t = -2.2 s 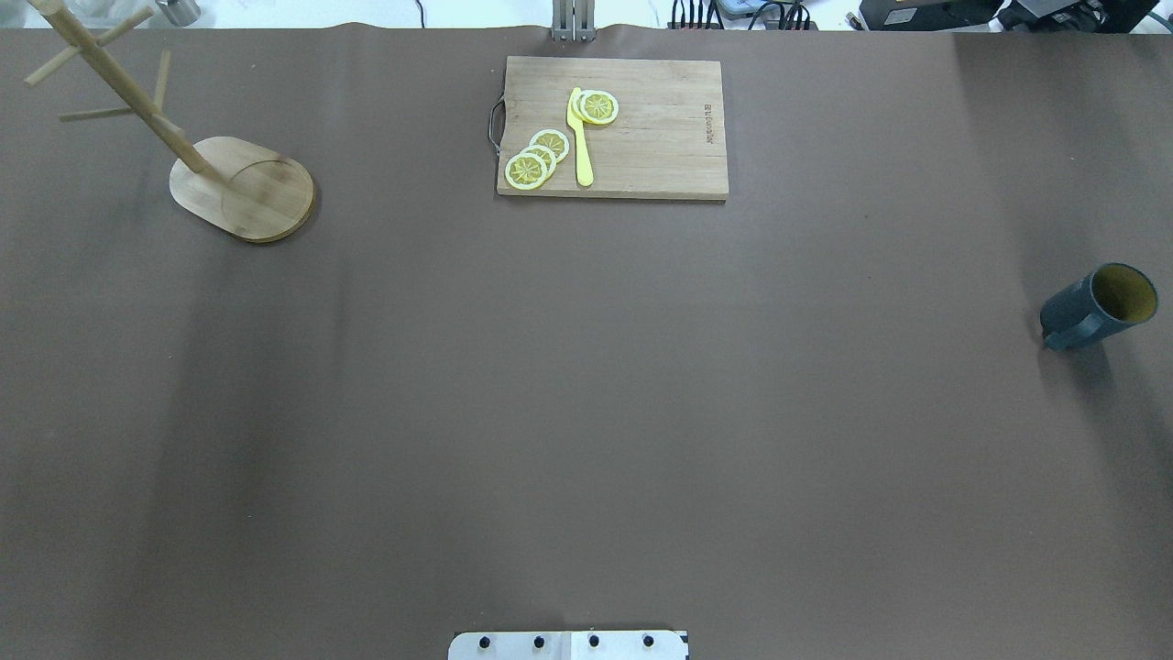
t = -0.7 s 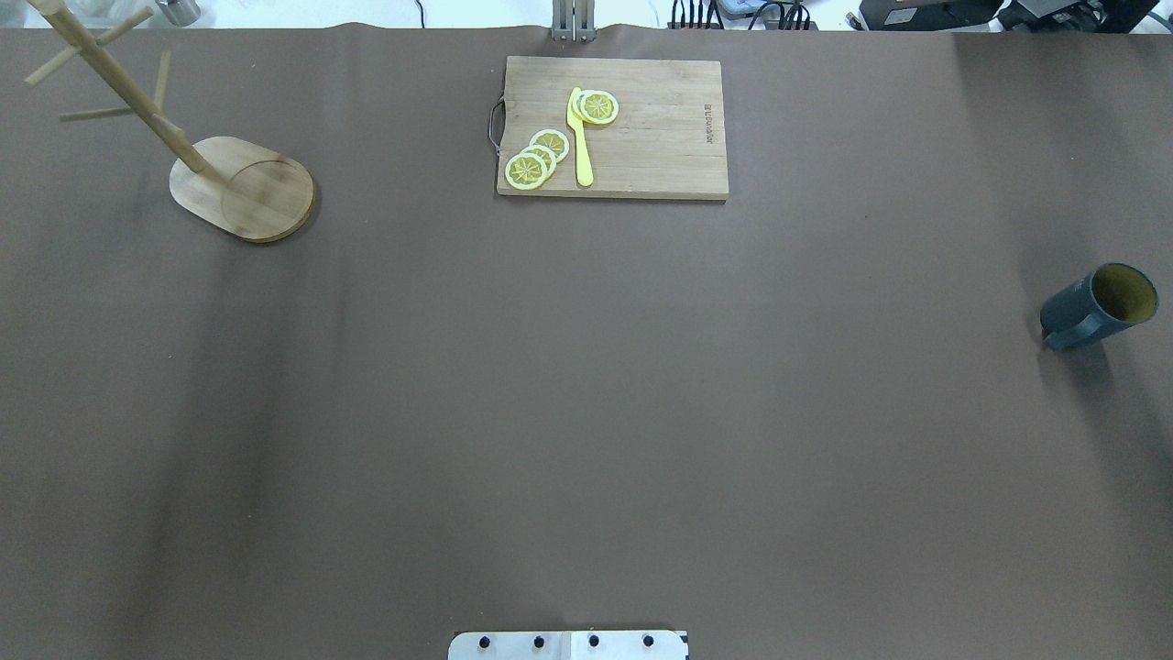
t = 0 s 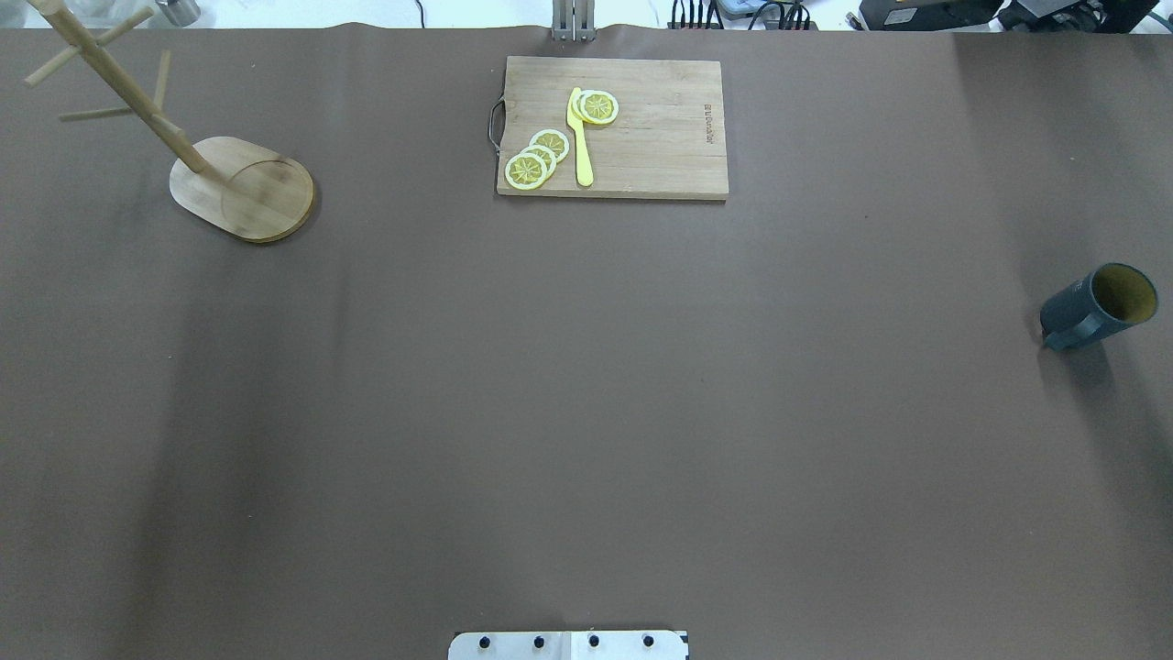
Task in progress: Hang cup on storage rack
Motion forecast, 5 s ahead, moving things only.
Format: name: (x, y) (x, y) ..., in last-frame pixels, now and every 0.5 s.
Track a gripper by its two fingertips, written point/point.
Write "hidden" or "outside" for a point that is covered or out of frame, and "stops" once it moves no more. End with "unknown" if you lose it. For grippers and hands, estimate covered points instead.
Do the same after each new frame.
dark blue mug: (1098, 306) (1098, 306) (1098, 306) (1098, 306) (1096, 302) (1070, 287) (975, 272) (796, 280) (660, 302) (599, 345) (564, 376)
robot's right gripper: outside outside outside (1130, 265)/outside (1112, 280)/(1170, 272) (1122, 272)/(1128, 271) (1014, 253)/(1017, 253) (817, 246)/(819, 245) (669, 279)/(671, 278) (606, 319)/(609, 317) (597, 346)/(599, 344)

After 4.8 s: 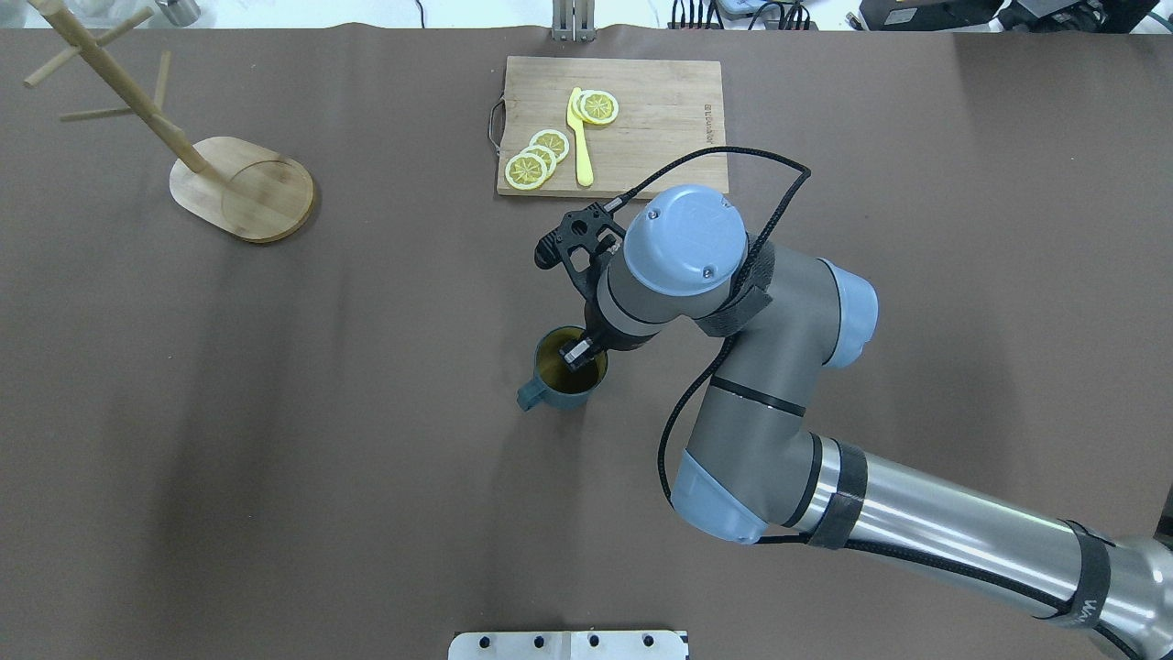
robot's left gripper: outside outside outside (97, 185)/(139, 217) (318, 237)/(364, 273) (431, 332)/(476, 377) (467, 393)/(515, 442) (487, 419)/(534, 471) (494, 391)/(539, 440) stops
robot's right gripper: (598, 335)/(600, 333) (590, 350)/(596, 345) (572, 334)/(622, 297) (714, 262)/(771, 231) (931, 220)/(992, 197) (1002, 216)/(1066, 198) (1019, 204)/(1085, 186) stops

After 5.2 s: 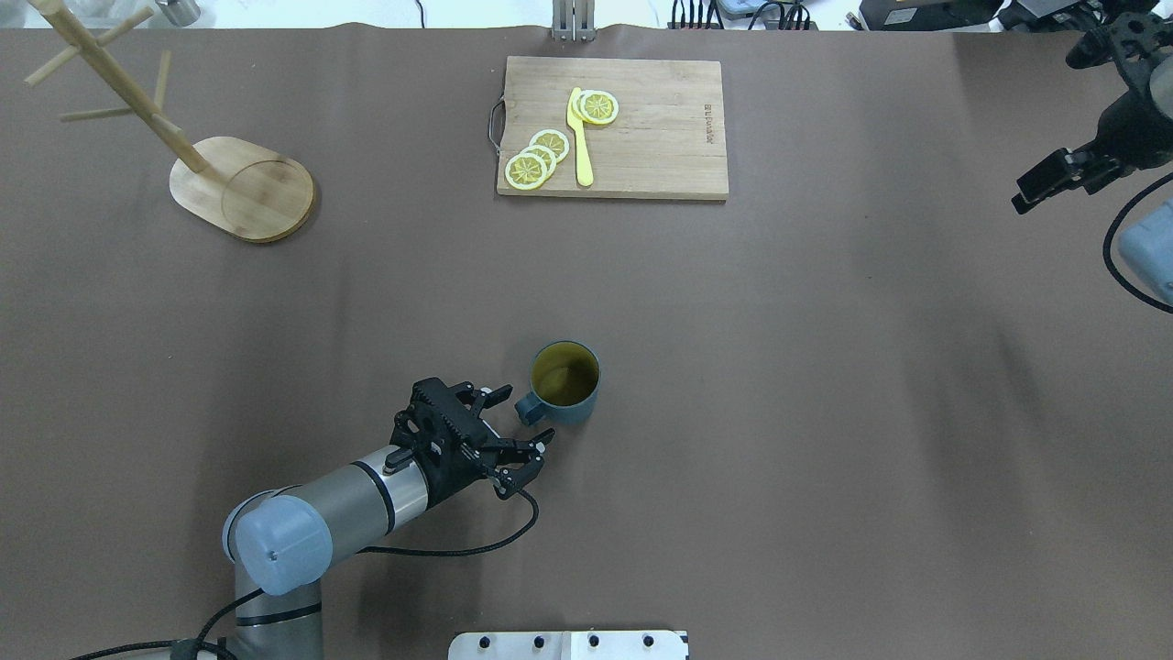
dark blue mug: (563, 381) (562, 380) (559, 371) (544, 315) (493, 193) (409, 66) (310, 28) (259, 12) (222, 15) (185, 18) (165, 30)
robot's left gripper: (507, 387)/(544, 428) (518, 392)/(541, 417) (526, 395)/(536, 406) (513, 341)/(525, 349) (485, 232)/(495, 231) (411, 104)/(414, 92) (313, 53)/(312, 38) (250, 24)/(246, 6) (205, 7)/outside (177, 16)/outside (155, 36)/(142, 17)
robot's right gripper: (1019, 204)/(1085, 186) (1018, 204)/(1084, 186) (1019, 203)/(1085, 185) (1027, 199)/(1094, 181) (1045, 188)/(1113, 170) (1046, 184)/(1116, 165) stops

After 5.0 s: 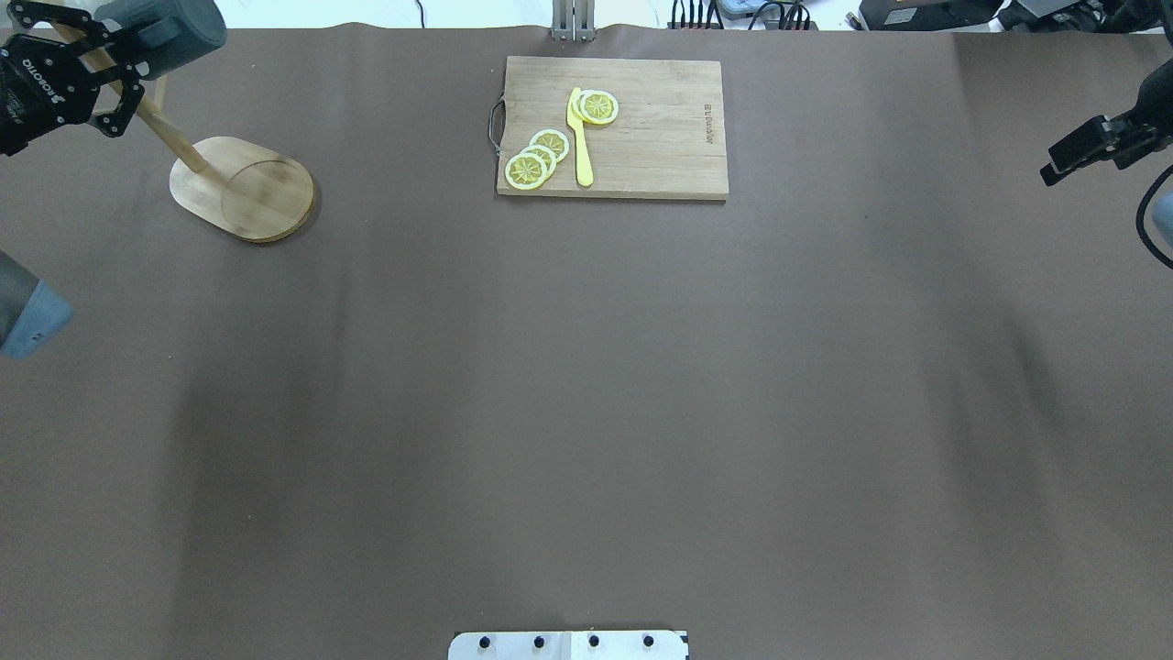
robot's left gripper: (154, 38)/(141, 19) (140, 52)/(127, 33) (141, 61)/(116, 26) (134, 99)/(77, 18) (54, 108)/(3, 27) outside outside outside outside outside outside
robot's right gripper: (1048, 176)/(1116, 161) (1047, 176)/(1115, 161) (1048, 175)/(1116, 160) (1050, 173)/(1118, 158) (1060, 169)/(1128, 155) (1065, 168)/(1134, 155) (1091, 152)/(1163, 140) (1106, 144)/outside (1109, 143)/outside (1114, 144)/outside outside

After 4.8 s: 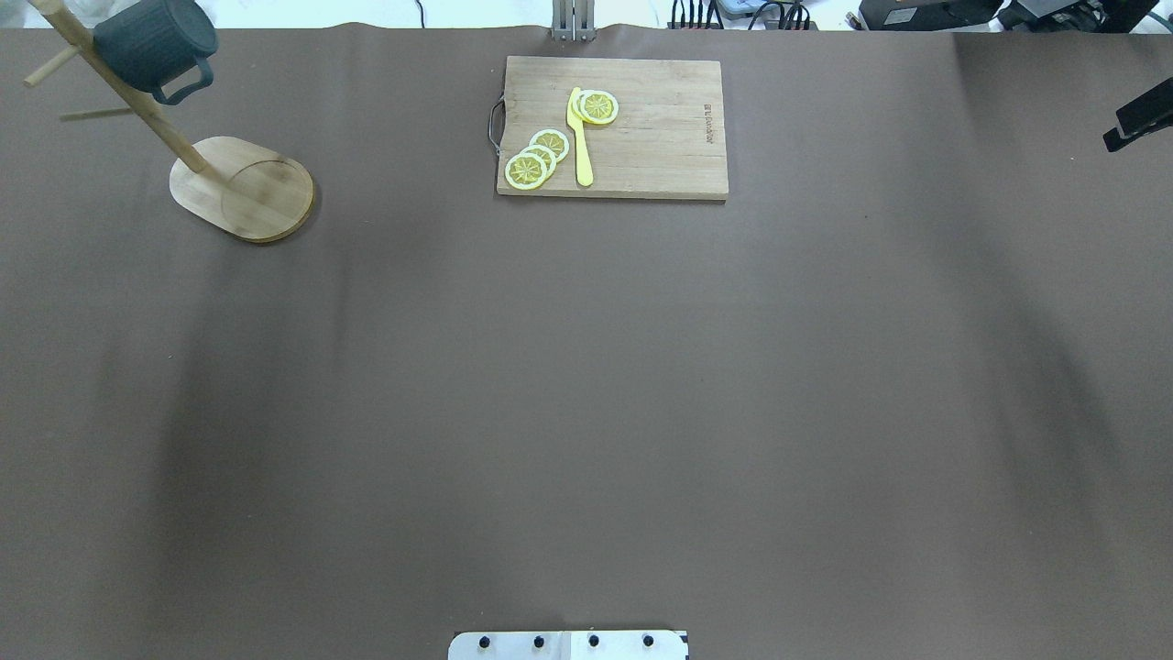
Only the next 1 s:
robot's right gripper: (1143, 149)/outside outside outside

